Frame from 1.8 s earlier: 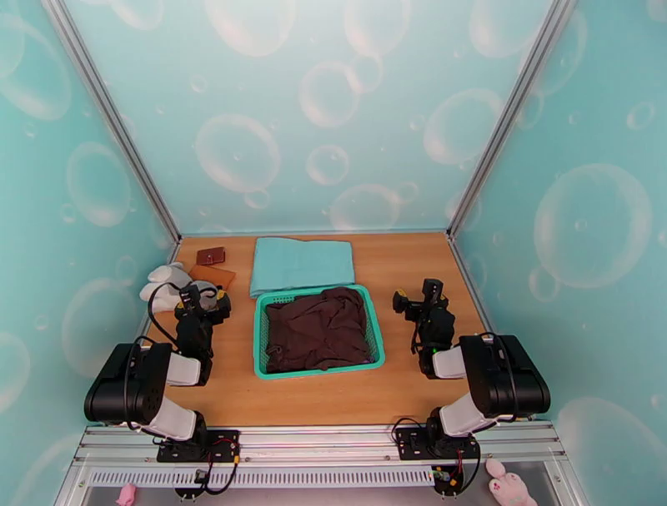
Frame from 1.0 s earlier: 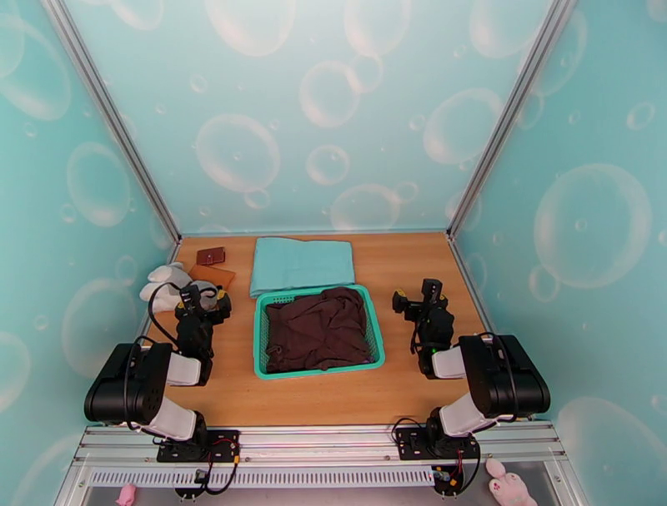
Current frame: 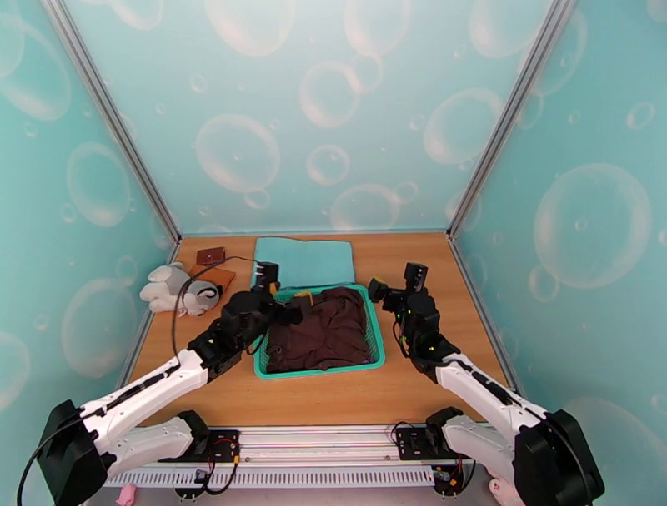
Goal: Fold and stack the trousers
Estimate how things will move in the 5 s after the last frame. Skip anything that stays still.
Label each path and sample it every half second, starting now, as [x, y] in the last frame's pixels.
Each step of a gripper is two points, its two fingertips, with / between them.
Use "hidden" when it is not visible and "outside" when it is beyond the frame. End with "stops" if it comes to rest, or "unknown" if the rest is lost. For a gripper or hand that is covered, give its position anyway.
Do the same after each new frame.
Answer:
brown trousers: [319, 332] [319, 332] [319, 328] [290, 285] [208, 255] [128, 238] [114, 259] [111, 271] [128, 278] [174, 275] [211, 272]
green plastic basket: [318, 332] [318, 332] [318, 332] [318, 332] [318, 332] [318, 332] [319, 332] [324, 330] [343, 322] [381, 304] [414, 286]
purple garment: hidden hidden [316, 338] [316, 338] [316, 338] [316, 338] [317, 336] [321, 334] [339, 327] [379, 311] [411, 293]
left gripper: [273, 284]/[308, 293] [329, 306]/[342, 323] [337, 305]/[341, 310] [267, 256]/[275, 258] [181, 227]/[188, 227] [99, 213]/[105, 211] [61, 236]/[68, 232] [65, 247]/[72, 244] [90, 253]/[97, 250] [146, 249]/[154, 246] [189, 247]/[198, 244]
right gripper: [375, 278]/[416, 283] [380, 296]/[414, 298] [379, 297]/[412, 299] [378, 296]/[410, 299] [339, 307]/[372, 303] [288, 322]/[321, 312] [243, 341]/[268, 328] [252, 343]/[265, 336] [275, 336]/[281, 332] [320, 315]/[326, 312] [357, 294]/[364, 292]

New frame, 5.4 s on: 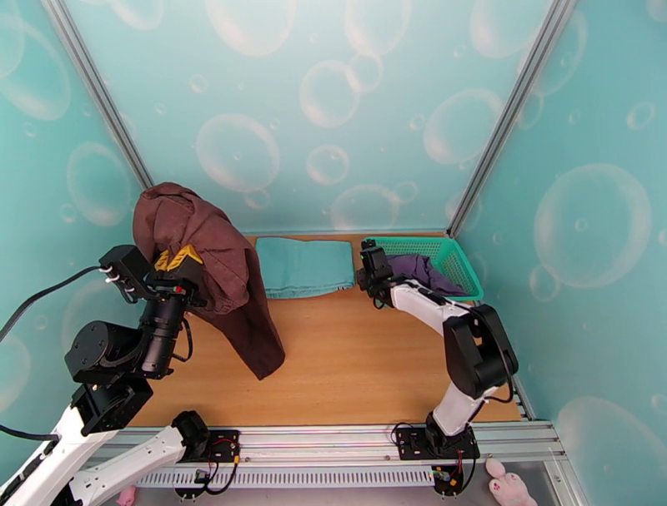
brown trousers: [206, 271] [224, 274] [255, 284] [295, 309] [325, 331] [325, 331] [325, 330] [331, 326] [341, 321] [350, 315] [359, 317]
green plastic basket: [421, 270] [415, 250] stops
purple garment: [415, 276] [406, 256] stops
left gripper: [181, 248]/[191, 246] [200, 248]/[208, 246] [242, 251]/[251, 251] [297, 270]/[310, 276] [294, 301]/[326, 313] [259, 331]/[288, 340] [264, 340]/[280, 347] [254, 336]/[261, 339] [226, 325]/[232, 326] [198, 314]/[204, 312] [212, 321]/[218, 321]
right gripper: [362, 277]/[368, 275] [357, 257]/[364, 255] [355, 247]/[378, 246] [381, 238]/[416, 238] [371, 277]/[405, 277] [330, 331]/[355, 320] [317, 362]/[329, 352] [345, 345]/[351, 341] [394, 312]/[400, 309] [443, 278]/[449, 277] [470, 272]/[476, 271]

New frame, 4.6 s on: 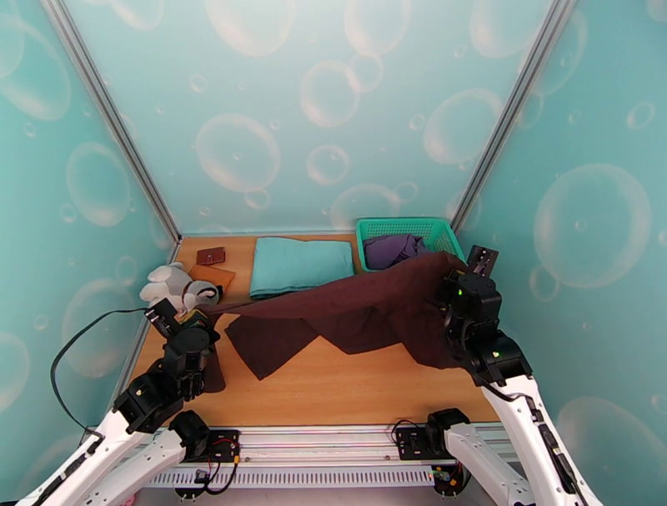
brown trousers: [352, 314] [360, 317] [368, 320] [371, 329] [366, 340] [359, 343] [351, 345] [346, 347] [342, 347] [340, 345] [342, 339]
left gripper: [193, 311]/[198, 309] [217, 324]/[223, 324] [242, 336]/[249, 339] [248, 340]/[263, 347] [231, 336]/[257, 347] [221, 338]/[243, 348] [211, 340]/[228, 349] [214, 335]/[228, 342] [234, 317]/[250, 323] [246, 295]/[259, 299] [242, 264]/[250, 267]
right gripper: [452, 272]/[459, 271] [474, 273]/[480, 272] [496, 273]/[502, 272] [514, 276]/[521, 275] [523, 285]/[530, 285] [521, 298]/[530, 300] [520, 310]/[531, 315] [508, 310]/[526, 318] [481, 291]/[513, 303] [464, 281]/[503, 295] [462, 285]/[501, 298]

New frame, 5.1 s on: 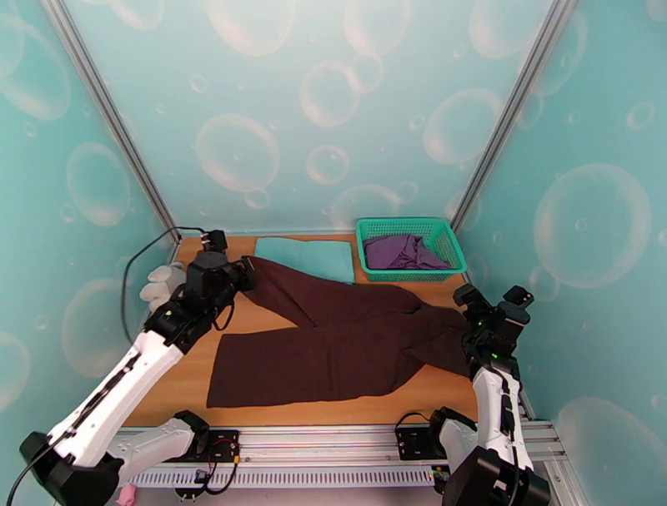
brown trousers: [342, 337] [324, 347] [322, 348] [322, 348] [316, 341] [310, 343] [307, 347] stops
left gripper: [242, 258]/[248, 260] [213, 234]/[219, 233] [212, 229]/[219, 228] [214, 232]/[220, 231] [214, 237]/[221, 236] [211, 255]/[217, 255] [205, 275]/[210, 275] [203, 282]/[208, 282] [203, 284]/[209, 284] [204, 286]/[209, 286] [204, 292]/[209, 292]
right gripper: [462, 286]/[500, 299] [440, 285]/[476, 295] [405, 293]/[437, 299] [381, 312]/[406, 312] [386, 293]/[397, 292] [379, 302]/[385, 299] [388, 295]/[410, 295] [389, 289]/[418, 290] [372, 300]/[397, 300] [355, 312]/[375, 311] [353, 318]/[362, 317]

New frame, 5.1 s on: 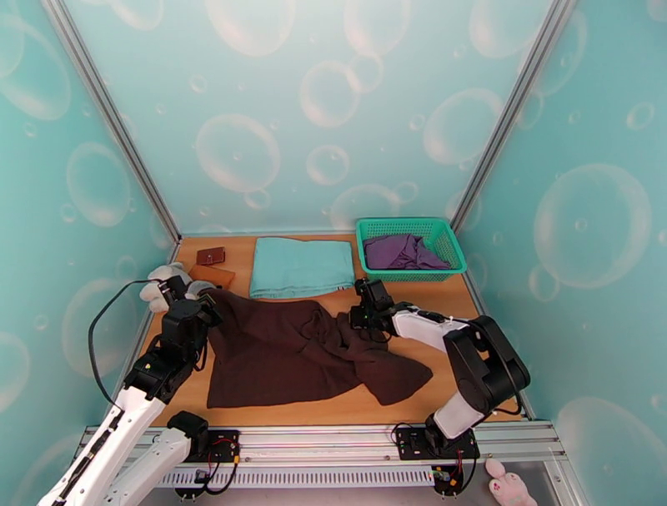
brown trousers: [304, 349] [311, 330] [326, 339] [343, 332] [349, 328] [351, 329] [351, 331] [350, 331] [349, 329] [347, 328] [342, 330]
left gripper: [203, 294]/[208, 294] [193, 294]/[198, 293] [192, 300]/[198, 300] [206, 266]/[211, 267] [227, 254]/[232, 256] [237, 258]/[246, 260] [245, 264]/[258, 266] [248, 262]/[260, 264] [247, 253]/[256, 255] [247, 254]/[254, 257] [254, 289]/[265, 296]
right gripper: [354, 319]/[361, 318] [403, 280]/[410, 279] [428, 282]/[435, 281] [441, 267]/[448, 266] [451, 260]/[457, 260] [421, 279]/[435, 277] [382, 304]/[405, 300] [370, 317]/[397, 312] [376, 321]/[403, 315] [381, 323]/[408, 318] [382, 320]/[408, 316]

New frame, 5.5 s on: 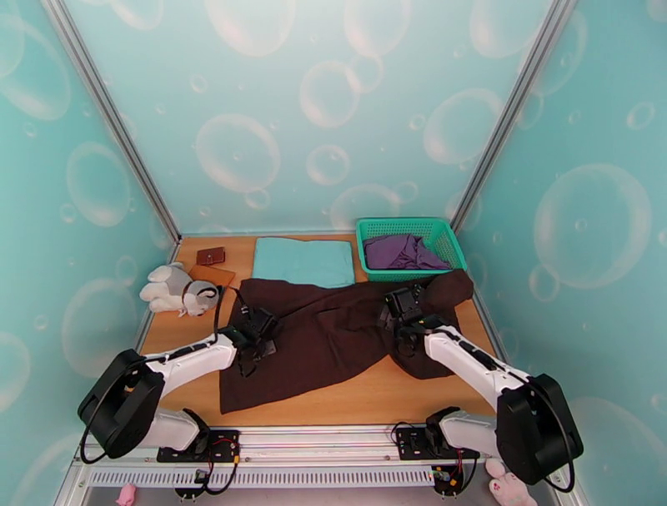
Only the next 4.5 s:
brown trousers: [338, 332] [339, 330] [345, 324] [349, 322] [347, 324] [346, 327] [339, 329] [333, 333] [332, 334] [339, 340]
left gripper: [261, 325]/[275, 335] [276, 331]/[284, 340] [281, 325]/[287, 332] [280, 324]/[286, 331] [282, 337]/[289, 343] [285, 349]/[291, 355] [260, 332]/[266, 339] [225, 329]/[232, 334] [222, 330]/[228, 334] [214, 323]/[226, 330]
right gripper: [382, 318]/[409, 314] [388, 320]/[402, 316] [402, 312]/[410, 309] [401, 303]/[413, 301] [378, 309]/[396, 305] [354, 315]/[380, 310] [376, 309]/[406, 310] [400, 311]/[431, 314] [412, 335]/[435, 337] [451, 324]/[462, 326]

